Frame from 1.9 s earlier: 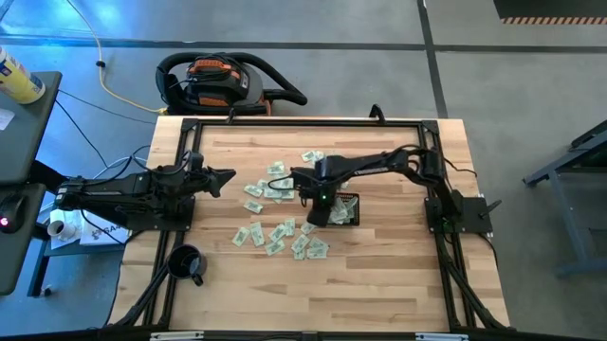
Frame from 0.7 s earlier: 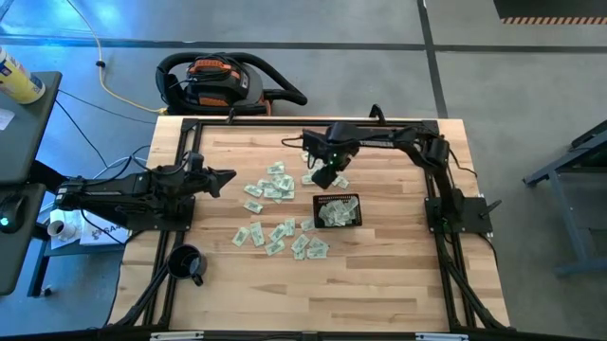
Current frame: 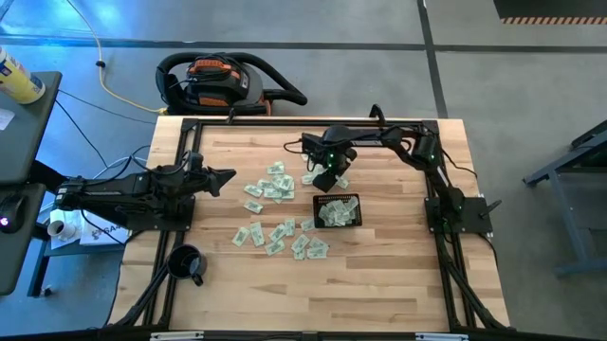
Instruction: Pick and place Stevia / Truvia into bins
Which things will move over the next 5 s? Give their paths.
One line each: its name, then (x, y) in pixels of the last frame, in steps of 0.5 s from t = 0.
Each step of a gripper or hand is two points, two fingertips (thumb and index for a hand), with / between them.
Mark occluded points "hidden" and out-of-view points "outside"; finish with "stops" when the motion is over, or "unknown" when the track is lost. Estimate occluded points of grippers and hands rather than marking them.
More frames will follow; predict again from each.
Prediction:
robot's right gripper: (332, 184)/(338, 178) (333, 169)/(333, 169) (334, 200)/(335, 200) (340, 177)/(341, 176) (342, 179)/(347, 168) (359, 186)/(363, 176) (352, 168)/(358, 160) (343, 160)/(350, 154) (340, 161)/(347, 156) (345, 166)/(349, 162) (346, 171)/(347, 171)

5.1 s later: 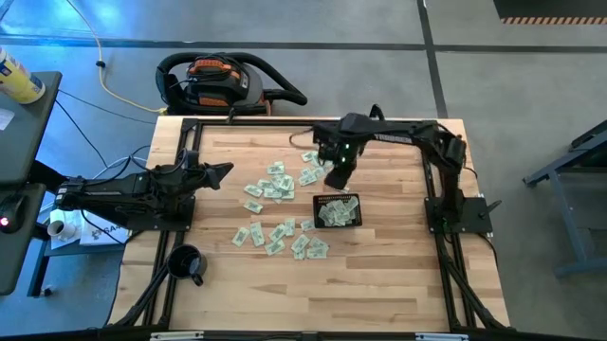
black mesh basket: (337, 210) (337, 210) (337, 210) (337, 210) (337, 210) (337, 210) (337, 210) (337, 211) (337, 216) (337, 221) (338, 224)
green and white sweetener packet: hidden (338, 205) (337, 208) (337, 208) (337, 208) (337, 208) (337, 208) (337, 209) (337, 214) (337, 219) (338, 223)
robot's right gripper: (343, 180)/(343, 180) (336, 204)/(338, 198) (339, 184)/(345, 174) (339, 191)/(345, 180) (342, 180)/(344, 176) (332, 199)/(332, 199) (332, 183)/(332, 183) (332, 196)/(340, 184) (334, 198)/(341, 185) (333, 200)/(340, 187) (340, 194)/(343, 190)

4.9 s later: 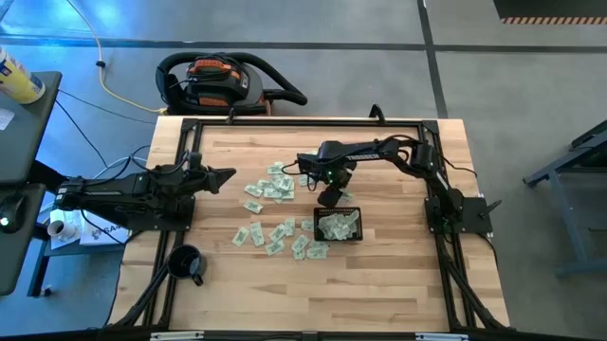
black mesh basket: (338, 224) (338, 224) (338, 224) (338, 224) (338, 224) (340, 219) (345, 200) stops
green and white sweetener packet: (338, 223) (338, 223) (338, 223) (338, 222) (338, 222) (340, 218) (345, 199) (347, 196) (346, 197) (346, 197) hidden
robot's right gripper: (339, 195)/(343, 188) (335, 190)/(335, 190) (333, 223)/(334, 220) (338, 214)/(341, 201) (342, 212)/(342, 199) (345, 206)/(345, 198) (355, 187)/(355, 186) (356, 190)/(357, 182) (349, 195)/(351, 179) (340, 189)/(344, 174) (329, 216)/(330, 199)

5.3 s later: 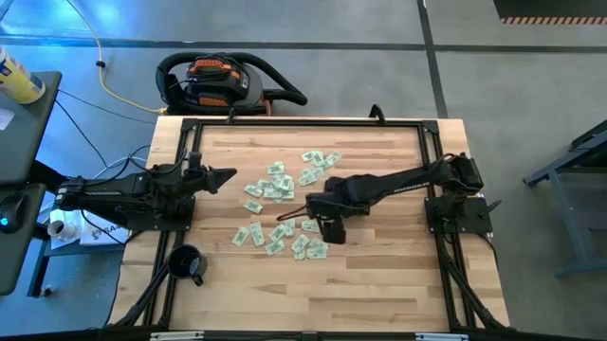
robot's left gripper: (236, 170)/(237, 170) (236, 170)/(237, 171) (236, 170)/(237, 171) (236, 170)/(237, 171) (234, 166)/(235, 166) (234, 166)/(235, 166) (233, 165)/(235, 165) (233, 166)/(235, 166) (223, 151)/(224, 150) stops
robot's right gripper: (327, 225)/(329, 208) (320, 220)/(324, 203) (317, 209)/(322, 193) (315, 187)/(322, 173) (318, 164)/(326, 152) (321, 151)/(329, 140) (322, 148)/(330, 136) (319, 147)/(323, 134) (331, 157)/(335, 146) (332, 155)/(331, 143) (334, 161)/(334, 148)

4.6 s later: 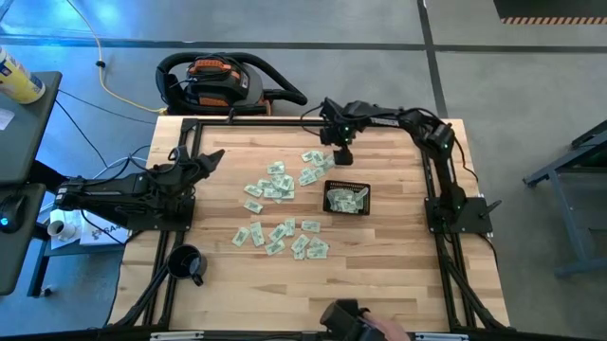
green and white sweetener packet: (333, 158) (333, 158) hidden hidden hidden (349, 193) stops
hand on the right: (361, 329)/(365, 314) (361, 328)/(366, 313) outside outside outside outside (354, 339)/(358, 327) (352, 339)/(357, 331) outside outside outside
robot's left gripper: (222, 151)/(224, 150) (222, 153)/(224, 152) (223, 154)/(225, 153) (226, 157)/(228, 157) (232, 165)/(234, 165) (230, 161)/(232, 161) (225, 155)/(227, 155) (224, 154)/(226, 154) (225, 156)/(228, 156) (231, 164)/(233, 165) (232, 168)/(234, 169)
robot's right gripper: (334, 157)/(333, 145) (335, 160)/(335, 148) (343, 156)/(344, 153) (342, 166)/(342, 166) (345, 199)/(346, 195) (327, 160)/(330, 147) (328, 164)/(328, 152) (329, 169)/(328, 159) (329, 162)/(329, 161) (341, 184)/(342, 182) (339, 190)/(342, 179)

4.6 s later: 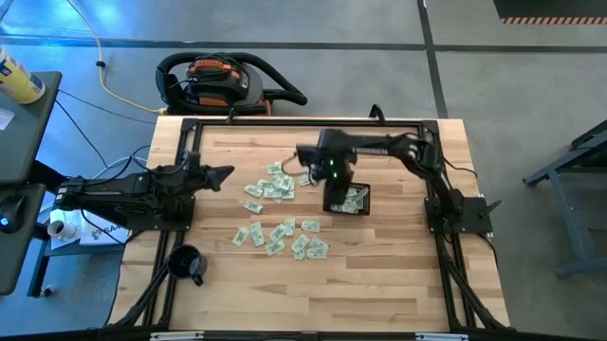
green and white sweetener packet: hidden hidden hidden (318, 159) (318, 159) (318, 158) (317, 160) hidden hidden (335, 198) (335, 198)
robot's right gripper: (347, 194)/(348, 190) (332, 183)/(334, 169) (312, 160)/(321, 150) (312, 163)/(319, 159) (313, 163)/(319, 160) (311, 163)/(321, 160) (317, 162)/(317, 162) (341, 183)/(341, 183) (333, 190)/(340, 176) (316, 166)/(327, 159) (313, 164)/(324, 158)

